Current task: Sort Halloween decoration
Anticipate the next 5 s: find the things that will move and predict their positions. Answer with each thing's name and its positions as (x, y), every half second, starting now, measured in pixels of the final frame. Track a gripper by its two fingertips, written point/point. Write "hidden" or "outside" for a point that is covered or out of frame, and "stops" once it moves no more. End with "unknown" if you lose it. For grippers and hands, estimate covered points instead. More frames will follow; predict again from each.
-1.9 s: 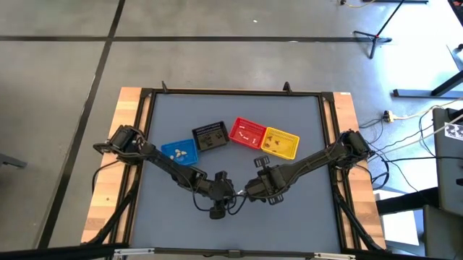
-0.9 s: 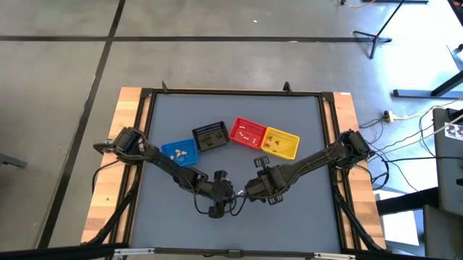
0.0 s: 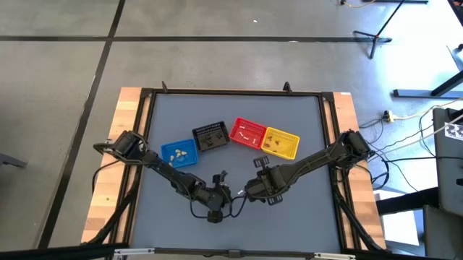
robot's left gripper: (230, 200)/(230, 202) (229, 202)/(229, 202) (219, 177)/(219, 177) (212, 146)/(212, 146) (209, 137)/(210, 140) (211, 140)/(212, 145) (215, 149)/(216, 155) (212, 162)/(213, 167) stops
robot's right gripper: (263, 179)/(262, 177) (263, 179)/(262, 177) (262, 179)/(261, 177) (262, 180)/(261, 177) (261, 180)/(260, 177) (250, 184)/(249, 181) (245, 186)/(244, 182) (241, 194)/(238, 185) (239, 197)/(236, 189) stops

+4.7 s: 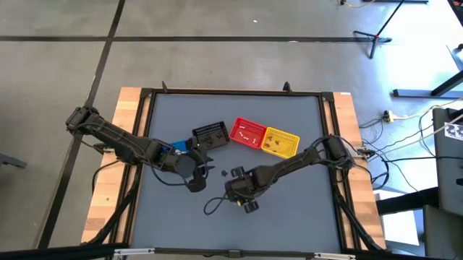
robot's left gripper: (213, 161)/(214, 167) (213, 161)/(214, 167) (213, 161)/(214, 167) (213, 161)/(214, 167) (214, 162)/(215, 167) (214, 162)/(215, 168) (214, 161)/(215, 167) (214, 161)/(215, 167) (214, 162)/(215, 168) (218, 165)/(219, 171) (228, 167)/(228, 176)
robot's right gripper: (239, 196)/(236, 189) (239, 197)/(237, 190) (239, 194)/(238, 193) (238, 194)/(238, 193) (242, 186)/(242, 186) (244, 164)/(243, 163) (237, 141)/(237, 141) (238, 135)/(238, 134) (238, 136)/(238, 133) (250, 138)/(249, 130) (263, 139)/(262, 129)

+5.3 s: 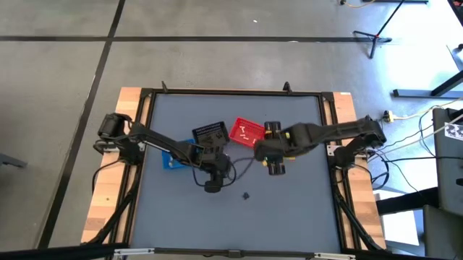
robot's left gripper: (227, 170)/(227, 178) (227, 168)/(226, 176) (228, 168)/(226, 177) (228, 172)/(225, 180) (227, 174)/(226, 178) (227, 175)/(226, 178) (229, 180)/(229, 182) (231, 184)/(230, 186) (231, 186)/(230, 190) (232, 184)/(230, 191) (236, 184)/(233, 191)
robot's right gripper: (265, 152)/(264, 142) (266, 166)/(265, 157) (259, 174)/(259, 165) stops

